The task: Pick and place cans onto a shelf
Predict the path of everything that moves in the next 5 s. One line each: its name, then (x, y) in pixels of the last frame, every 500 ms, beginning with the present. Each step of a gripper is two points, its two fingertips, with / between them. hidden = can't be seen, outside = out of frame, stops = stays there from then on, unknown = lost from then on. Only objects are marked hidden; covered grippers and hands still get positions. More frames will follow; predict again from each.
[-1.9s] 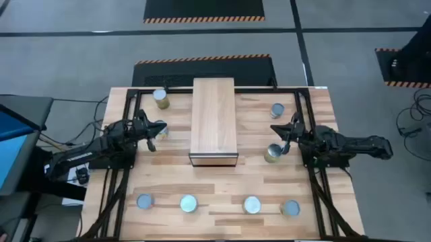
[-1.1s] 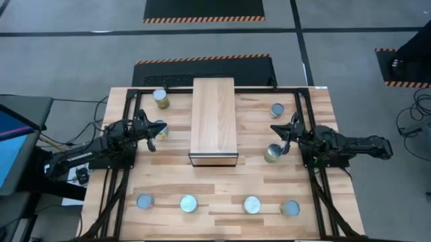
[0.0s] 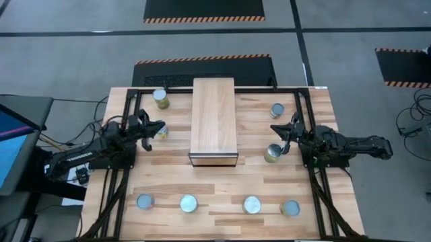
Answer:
green-labelled can: (161, 99) (161, 99) (161, 99) (161, 99) (161, 99) (161, 99) (161, 99) (162, 96) (165, 83) (177, 73) (194, 75)
robot's left gripper: (165, 124)/(165, 124) (169, 121)/(169, 121) (172, 113)/(172, 113) (168, 97)/(169, 98) (163, 93)/(166, 96) (161, 95)/(164, 99) (162, 94)/(164, 98) (161, 97)/(163, 100) (163, 86)/(163, 86) (174, 70)/(174, 70) (192, 78)/(192, 78)

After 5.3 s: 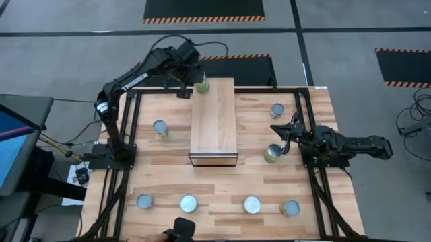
robot's left gripper: (196, 83)/(196, 83) (196, 81)/(196, 81) (196, 78)/(196, 81) (199, 73)/(199, 74) (186, 74)/(186, 74) (182, 79)/(182, 79) (190, 81)/(190, 81) (193, 81)/(193, 81) (193, 82)/(193, 82) (193, 82)/(193, 82) (194, 90)/(194, 90)

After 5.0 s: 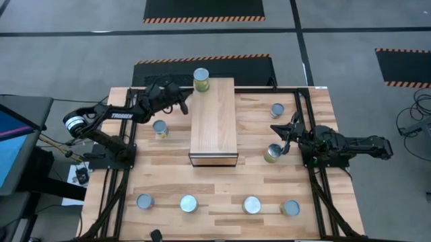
green-labelled can: (251, 205) (251, 205) (251, 205) (251, 205) (251, 205) (251, 205) (250, 205) (248, 202) (233, 156) (227, 99) (225, 86)
robot's left gripper: (194, 90)/(194, 90) (201, 103)/(201, 103) (196, 109)/(196, 109) stops
robot's right gripper: (270, 127)/(271, 126) (270, 127)/(271, 126) (272, 126)/(272, 124) (263, 143)/(263, 142) (254, 181)/(255, 179) (255, 200)/(257, 195) (256, 198)/(257, 196) (253, 192)/(253, 191) (242, 151)/(242, 150) (234, 84)/(235, 83) (230, 75)/(230, 75)

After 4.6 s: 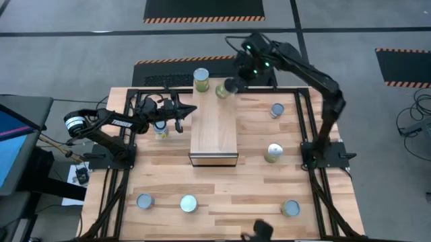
robot's right gripper: (234, 80)/(234, 80) (229, 75)/(229, 75) (230, 74)/(230, 74) (228, 75)/(230, 73) (231, 69)/(231, 69) (242, 92)/(242, 92) (234, 103)/(234, 102) (224, 100)/(224, 100) (229, 96)/(229, 96) stops

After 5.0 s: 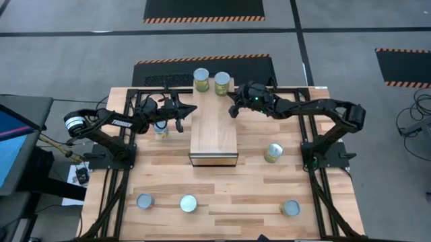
robot's right gripper: (228, 93)/(228, 93) (229, 88)/(229, 88) (229, 88)/(229, 88) (228, 87)/(228, 87) (226, 92)/(226, 92) (225, 89)/(225, 89) (222, 93)/(222, 93) (222, 95)/(222, 95) (231, 113)/(231, 113) (245, 120)/(245, 120) (252, 121)/(252, 121)

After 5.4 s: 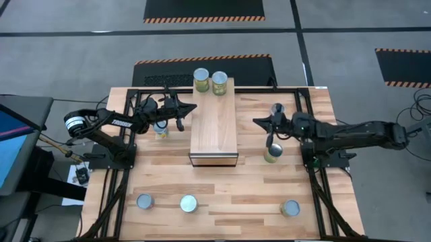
small silver-topped can: (277, 111) (277, 111) (277, 111) (277, 111) (277, 111) (277, 111) (277, 111) (276, 111) (273, 110) (258, 109) (240, 107)
robot's right gripper: (253, 120)/(253, 120) (263, 124)/(263, 124) (272, 126)/(272, 126) (271, 128)/(272, 127) (275, 121)/(278, 119) (277, 118)/(283, 113) (271, 111)/(277, 105) (272, 115)/(276, 110) (272, 113)/(272, 113) (266, 108)/(266, 107) (232, 105)/(232, 105)

